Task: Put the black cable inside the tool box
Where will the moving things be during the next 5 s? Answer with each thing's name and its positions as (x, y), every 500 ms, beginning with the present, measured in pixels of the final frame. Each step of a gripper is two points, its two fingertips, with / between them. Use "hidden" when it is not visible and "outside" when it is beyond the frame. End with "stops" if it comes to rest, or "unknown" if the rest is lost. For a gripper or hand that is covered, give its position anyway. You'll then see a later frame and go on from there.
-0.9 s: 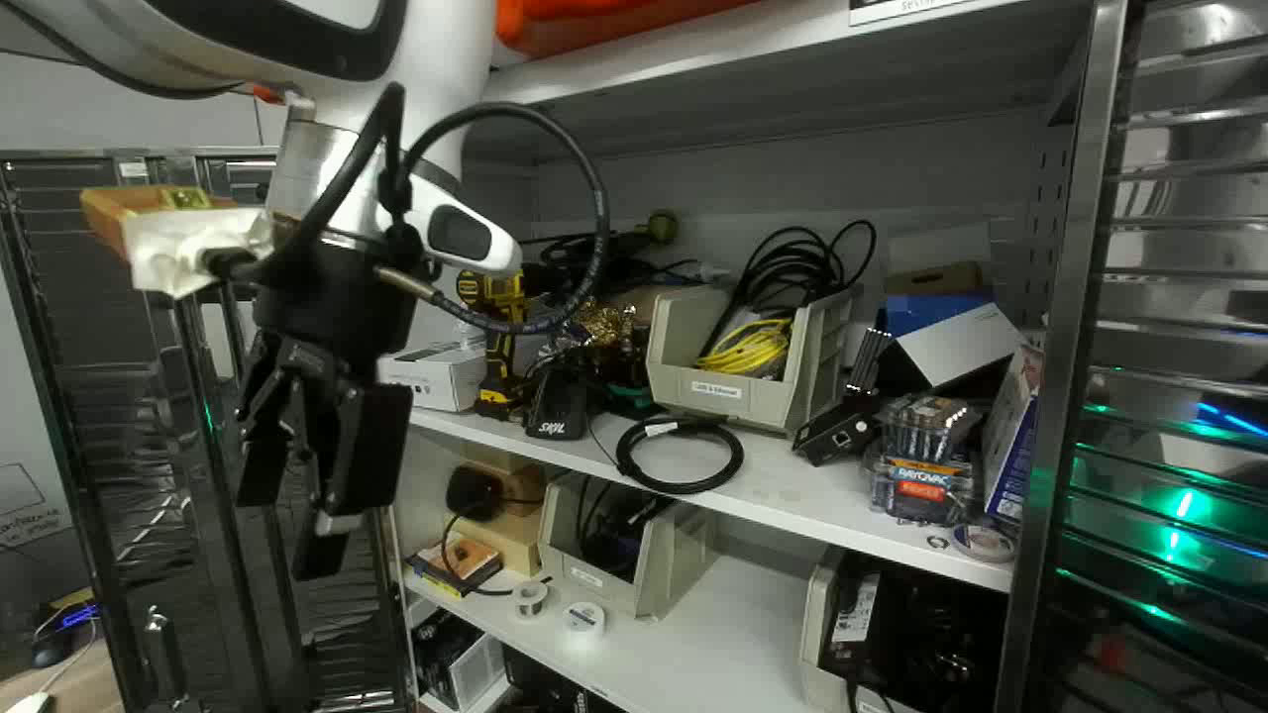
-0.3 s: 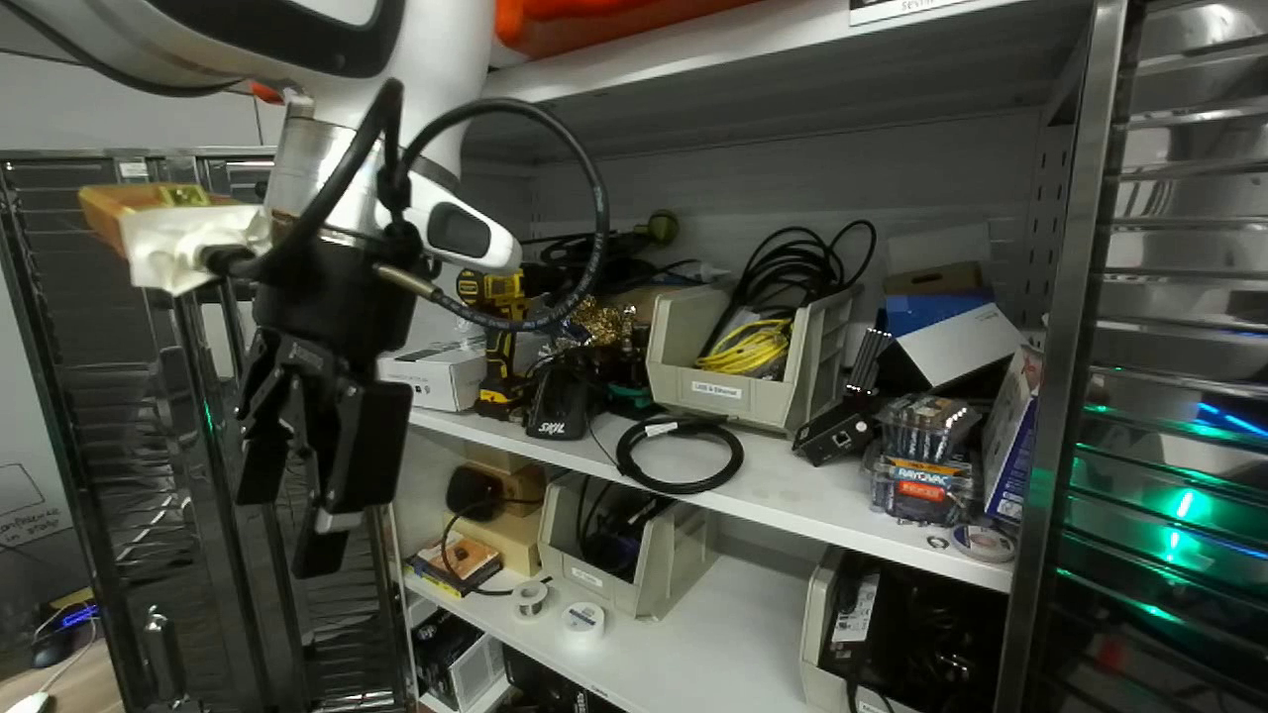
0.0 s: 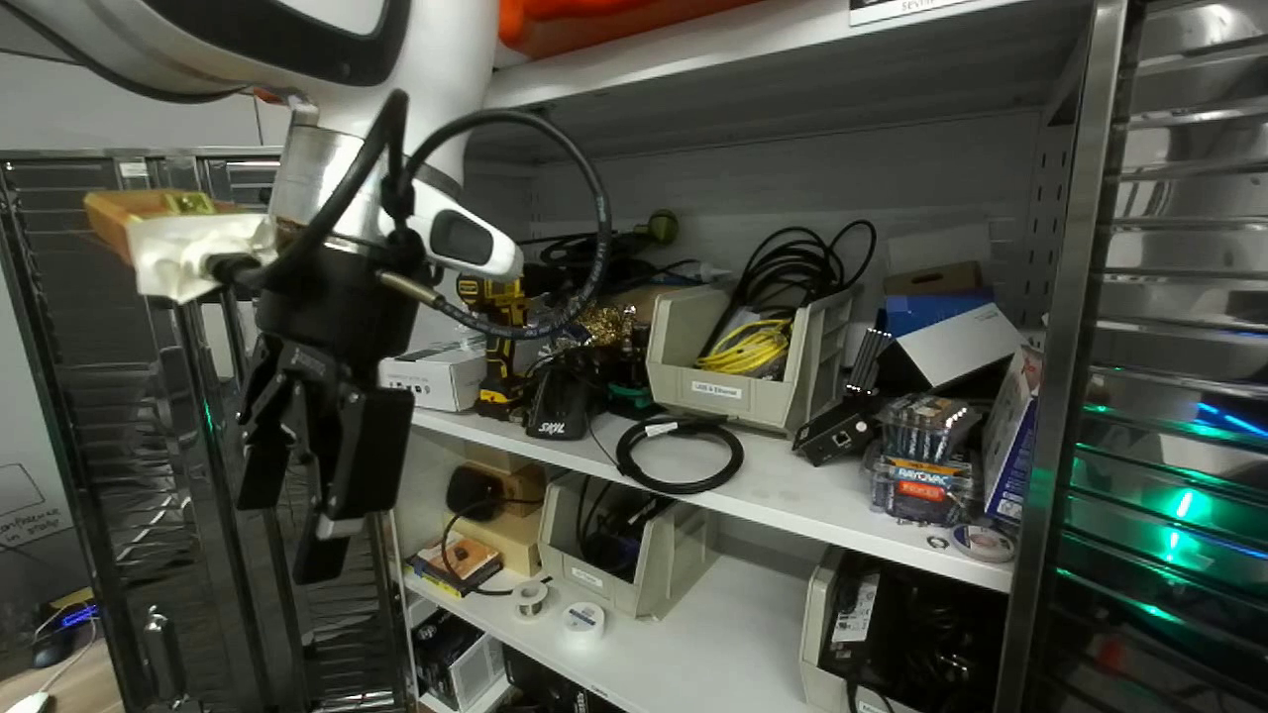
gripper: (318, 577)/(260, 511) (426, 597)/(361, 538) (575, 551)/(512, 504) (642, 498)/(592, 452) (676, 509)/(632, 463) (680, 498)/(638, 453) (682, 485)/(644, 439) (691, 506)/(662, 454) (689, 514)/(665, 462) (698, 522)/(680, 481) (687, 498)/(683, 489)

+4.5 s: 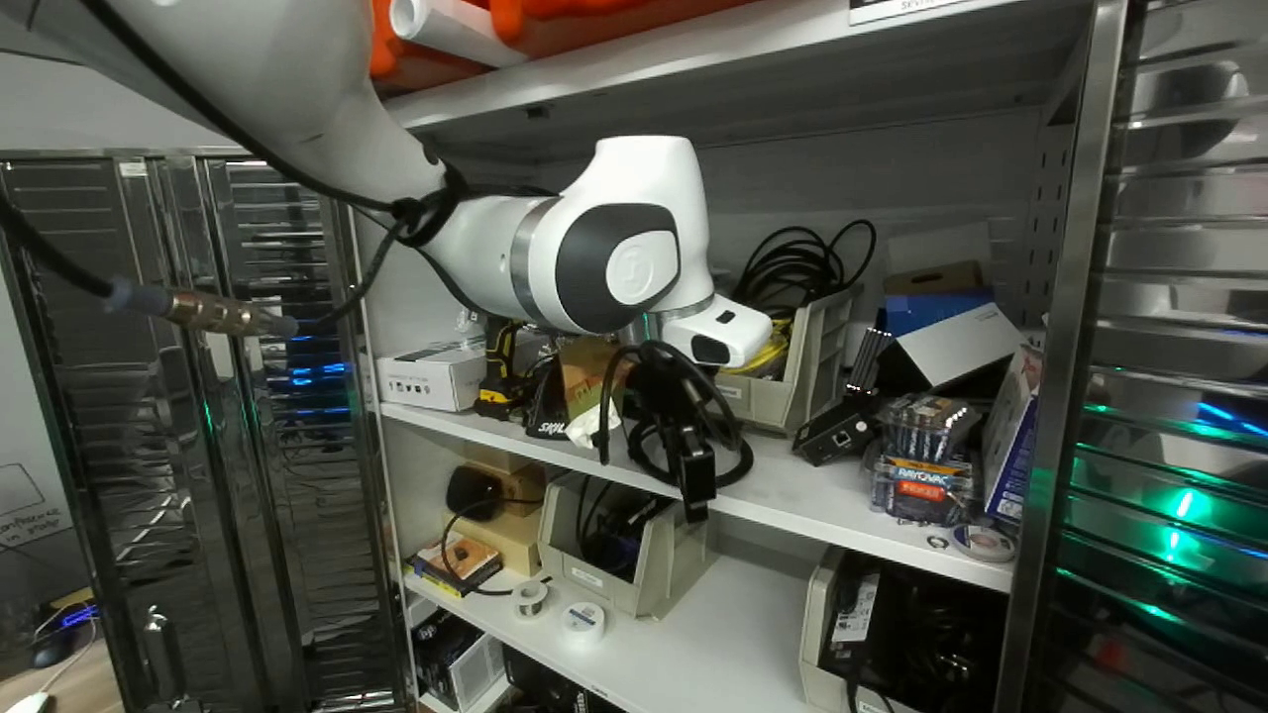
coiled black cable: (689, 452) (670, 452) (650, 452) (655, 412) (679, 349) (719, 321) (740, 321) (741, 325) (740, 330) stops
gripper: (697, 520)/(681, 482) (686, 498)/(683, 489) (671, 506)/(668, 499) (679, 446)/(675, 439) (697, 365)/(693, 359) (742, 331)/(737, 325) (784, 329)/(778, 324) (747, 313)/(742, 308) (764, 316)/(759, 311) (759, 327)/(742, 311) (759, 330)/(721, 291)

